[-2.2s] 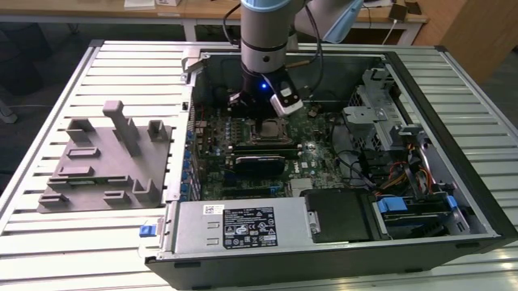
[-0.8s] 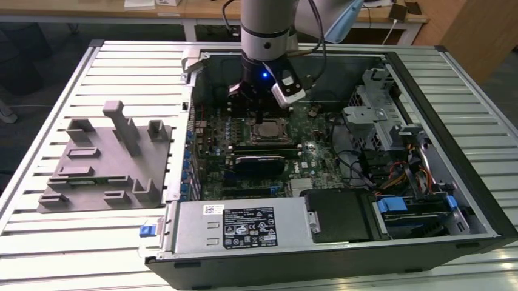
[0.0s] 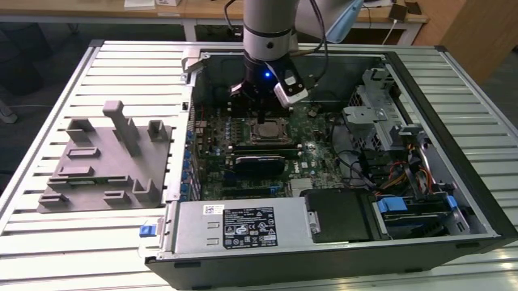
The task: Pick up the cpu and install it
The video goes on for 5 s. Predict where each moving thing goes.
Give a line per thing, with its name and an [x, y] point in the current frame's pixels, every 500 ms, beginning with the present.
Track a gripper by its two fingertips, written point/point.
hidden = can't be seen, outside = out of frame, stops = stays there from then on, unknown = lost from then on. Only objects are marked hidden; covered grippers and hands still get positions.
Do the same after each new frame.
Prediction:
gripper: [261, 124]/[261, 124] [269, 124]/[269, 124] [270, 124]/[270, 124] [271, 120]/[270, 120] [271, 118]/[271, 118] [271, 118]/[271, 118] [271, 117]/[271, 118] [270, 118]/[270, 118] [263, 118]/[262, 118] [253, 118]/[253, 118] [245, 118]/[244, 118]

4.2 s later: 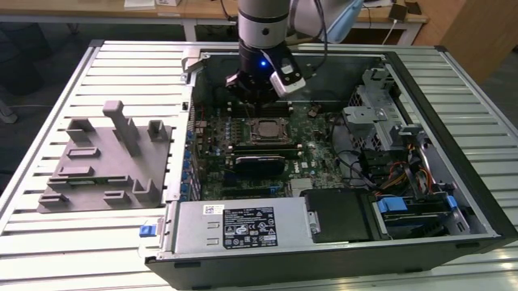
metal CPU socket lever: [245, 111] [245, 111] [245, 111] [245, 111] [245, 111] [245, 111] [245, 111] [248, 110] [253, 109] [261, 111] [265, 112]
gripper: [259, 118]/[259, 118] [250, 118]/[249, 118] [242, 118]/[241, 118] [239, 115]/[239, 115] [237, 111]/[237, 111] [236, 106]/[236, 106] [236, 106]/[236, 106] [240, 106]/[240, 106] [247, 106]/[247, 106] [253, 106]/[253, 106] [254, 106]/[254, 106]

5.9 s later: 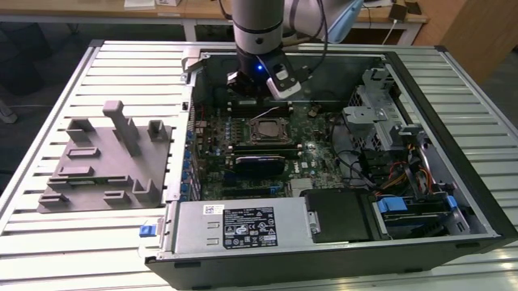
gripper: [260, 108]/[260, 108] [261, 110]/[261, 110] [262, 112]/[262, 112] [262, 112]/[262, 112] [263, 112]/[263, 112] [264, 112]/[264, 112] [266, 113]/[266, 113] [268, 113]/[268, 113] stops

